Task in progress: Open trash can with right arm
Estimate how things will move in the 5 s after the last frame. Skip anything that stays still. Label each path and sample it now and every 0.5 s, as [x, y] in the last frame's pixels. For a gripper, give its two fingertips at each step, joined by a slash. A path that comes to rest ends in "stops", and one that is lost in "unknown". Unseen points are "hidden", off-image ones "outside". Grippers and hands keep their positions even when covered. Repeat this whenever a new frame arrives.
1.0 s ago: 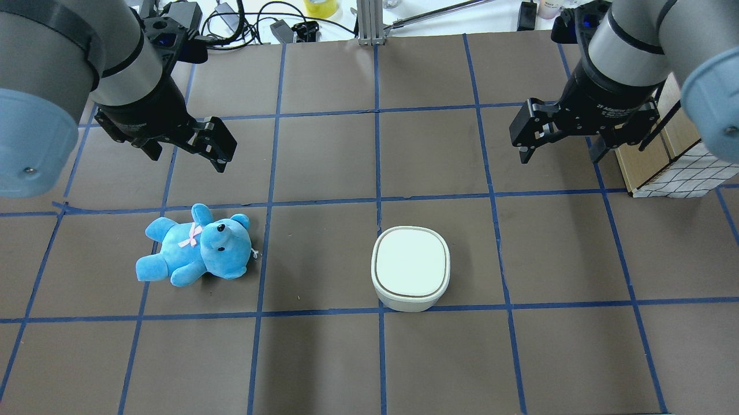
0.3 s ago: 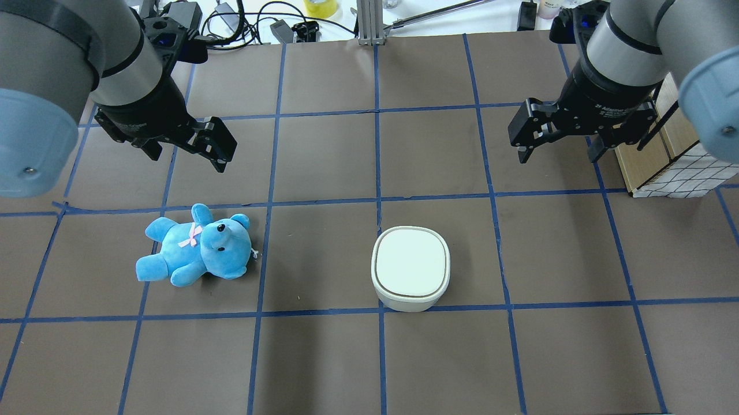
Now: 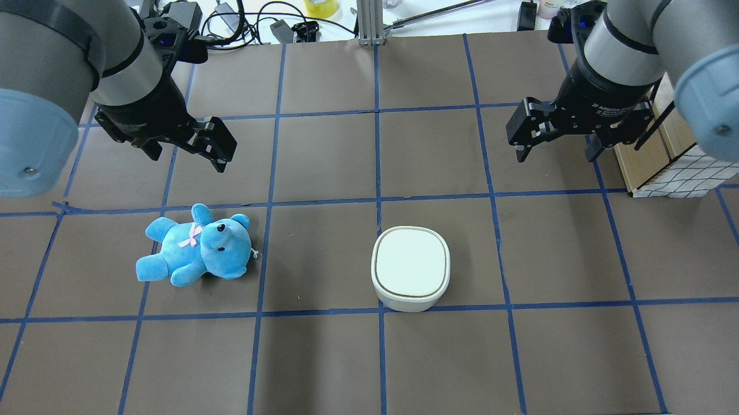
robot's right gripper: [523, 156]/[587, 156] [523, 157]/[587, 157] [524, 157]/[589, 158] [525, 158]/[590, 158] [525, 158]/[590, 158] [524, 158]/[589, 158] [522, 158]/[587, 158] [525, 165]/[565, 166] [505, 197]/[505, 197] [464, 224]/[464, 224] [445, 243]/[445, 243]

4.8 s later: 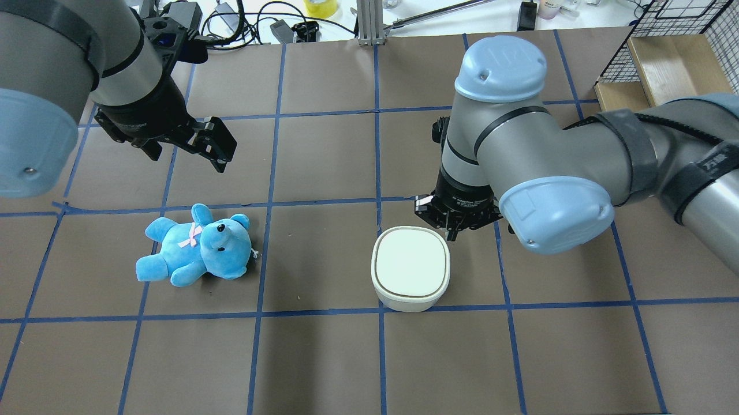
robot's right gripper: [451, 235]/[451, 235] [441, 248]/[442, 249] [442, 258]/[442, 258] [442, 260]/[442, 260] [442, 263]/[442, 263] [441, 256]/[441, 256] [429, 199]/[456, 203] [449, 157]/[507, 161] [498, 145]/[558, 145] [527, 134]/[592, 133] [528, 132]/[595, 132]

